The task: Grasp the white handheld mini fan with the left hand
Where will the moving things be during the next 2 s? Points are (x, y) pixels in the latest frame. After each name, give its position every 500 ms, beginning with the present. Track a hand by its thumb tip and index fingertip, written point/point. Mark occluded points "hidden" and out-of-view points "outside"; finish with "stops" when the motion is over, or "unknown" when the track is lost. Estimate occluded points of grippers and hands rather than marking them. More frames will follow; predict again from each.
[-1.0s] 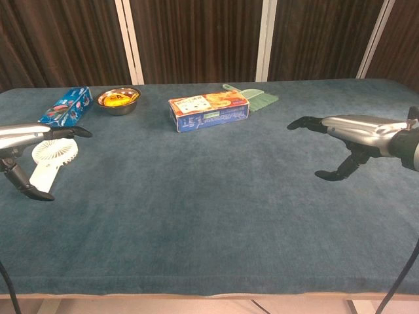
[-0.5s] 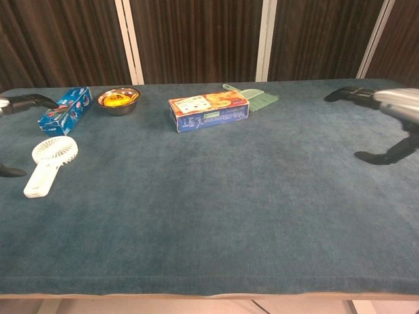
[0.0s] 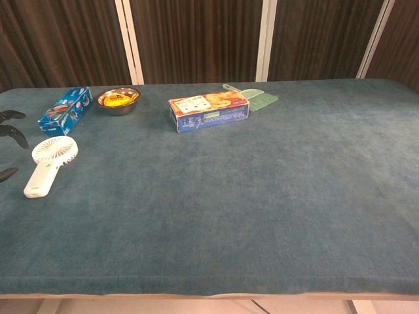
left robot hand: (18, 169)/(27, 148) (43, 170)/(48, 155) (41, 174)/(46, 161) (43, 177)/(48, 164) (44, 177)/(49, 165)

